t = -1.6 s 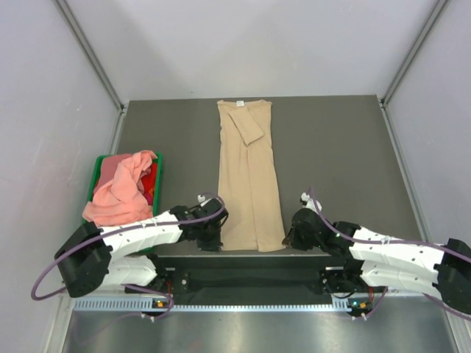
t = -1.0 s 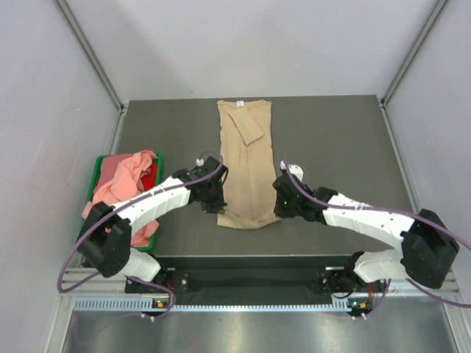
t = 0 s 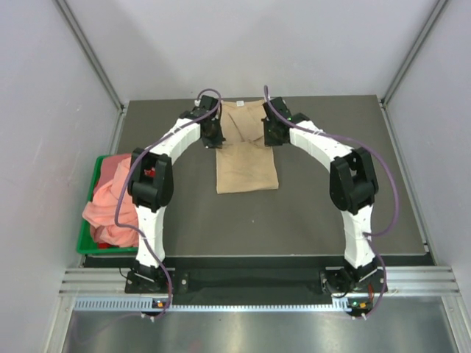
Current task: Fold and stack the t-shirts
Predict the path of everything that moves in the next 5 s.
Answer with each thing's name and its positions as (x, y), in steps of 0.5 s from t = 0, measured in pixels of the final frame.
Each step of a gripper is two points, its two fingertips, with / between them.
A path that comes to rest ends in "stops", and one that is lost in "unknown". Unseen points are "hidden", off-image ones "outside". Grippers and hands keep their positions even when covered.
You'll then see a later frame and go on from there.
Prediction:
robot's left gripper: (221, 147)/(221, 147) (224, 138)/(224, 138) (221, 136)/(223, 135) (217, 135)/(220, 135) (225, 138)/(226, 138) (222, 134)/(224, 134) (214, 127)/(223, 126) (215, 174)/(222, 172) (216, 181)/(223, 178) (220, 183)/(220, 183) (226, 200)/(226, 200)
robot's right gripper: (269, 144)/(269, 144) (270, 142)/(270, 142) (266, 136)/(268, 135) (276, 128)/(279, 128) (264, 145)/(265, 145) (273, 139)/(274, 139) (277, 144)/(283, 145) (276, 165)/(283, 164) (276, 176)/(282, 175) (276, 178)/(276, 178) (289, 200)/(289, 200)

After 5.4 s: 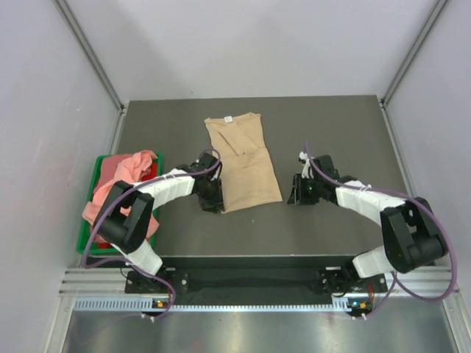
tan t-shirt: (244, 163) (244, 163) (246, 167) (248, 183) (248, 188) stops
robot's left gripper: (217, 211)/(224, 210) (221, 212)/(224, 211) (222, 212)/(222, 212) (221, 238)/(222, 238) (222, 198)/(226, 198) (216, 193)/(219, 193) (214, 187)/(219, 186) (214, 220)/(222, 219) (217, 244)/(226, 242) (220, 247)/(227, 245) (219, 242)/(226, 240)
robot's right gripper: (288, 203)/(293, 203) (279, 197)/(284, 197) (283, 201)/(283, 201) (288, 227)/(288, 227) (284, 208)/(285, 208) (261, 185)/(262, 185) (264, 183)/(267, 182) (284, 214)/(294, 214) (287, 229)/(294, 230) (284, 228)/(289, 229) (283, 228)/(287, 228)

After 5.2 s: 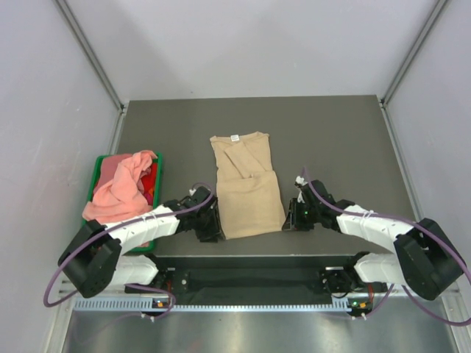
tan t-shirt: (248, 188) (250, 188) (251, 188) (251, 182) (250, 170) (248, 163) (246, 160) stops
robot's left gripper: (218, 240)/(225, 238) (225, 239)/(225, 239) (225, 233)/(225, 233) (226, 220)/(226, 220) (217, 167)/(217, 167) (220, 141)/(220, 141) (216, 137)/(216, 137) (209, 135)/(212, 134) (220, 139)/(223, 138) stops
robot's right gripper: (283, 228)/(287, 228) (285, 229)/(285, 229) (290, 229)/(290, 229) (295, 219)/(295, 219) (282, 163)/(282, 163) (271, 134)/(271, 134) (269, 132)/(270, 132) (268, 130)/(274, 130) (265, 155)/(266, 155) (268, 168)/(269, 168) (261, 141)/(262, 141)

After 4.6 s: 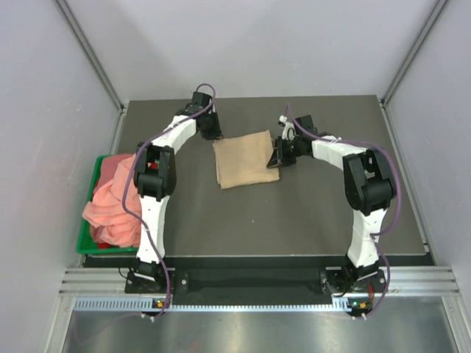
tan t-shirt: (246, 160) (246, 160) (246, 160) (246, 160) (246, 160) (246, 160) (246, 160) (249, 158) (268, 150) (300, 139) (329, 129)
robot's left gripper: (220, 138)/(222, 138) (223, 141)/(226, 140) (237, 179)/(239, 179) (228, 174)/(233, 173) (227, 181)/(232, 180) stops
robot's right gripper: (267, 167)/(268, 167) (260, 136)/(261, 136) (263, 137)/(264, 137) (264, 132)/(271, 134) (268, 135)/(278, 136) (266, 139)/(272, 139) (264, 139)/(268, 140) (268, 140)/(268, 140) (294, 131)/(294, 131) (335, 121)/(335, 121) (359, 113)/(359, 113)

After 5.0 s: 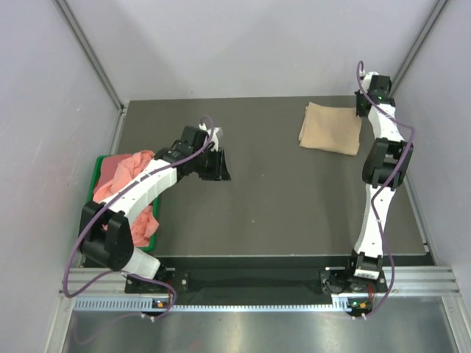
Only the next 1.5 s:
tan t-shirt: (331, 129) (346, 118) (348, 117) (350, 115)
robot's left gripper: (225, 179)/(230, 179) (224, 181)/(230, 181) (227, 182)/(232, 182) (223, 153)/(234, 153)
robot's right gripper: (359, 113)/(360, 113) (370, 98)/(370, 98) (368, 90)/(380, 88) (349, 81)/(379, 84)

